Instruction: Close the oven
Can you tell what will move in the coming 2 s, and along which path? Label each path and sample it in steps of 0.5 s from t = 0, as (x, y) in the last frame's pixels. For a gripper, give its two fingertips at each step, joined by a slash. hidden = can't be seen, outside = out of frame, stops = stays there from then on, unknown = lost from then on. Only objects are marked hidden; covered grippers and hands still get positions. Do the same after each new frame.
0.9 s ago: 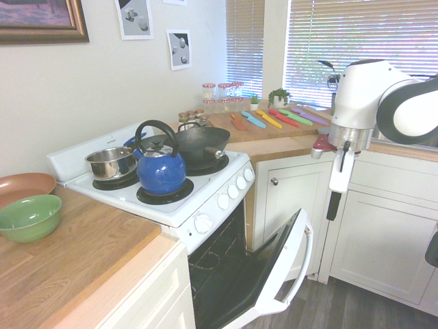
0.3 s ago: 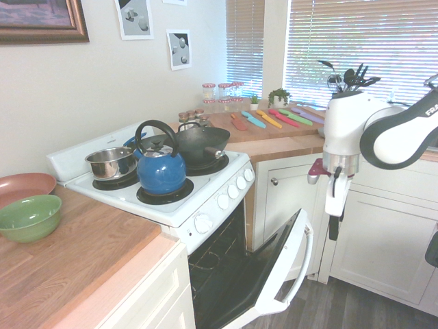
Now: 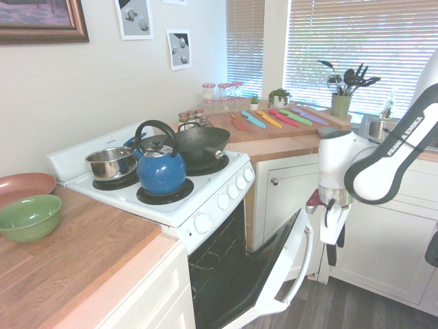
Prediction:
white oven door: (258, 280) (258, 280) (258, 280) (250, 279) (241, 275)
robot gripper: (332, 266)/(340, 247) (324, 293)/(331, 275) (309, 293)/(315, 277) (296, 291)/(301, 276) (284, 284)/(288, 271)

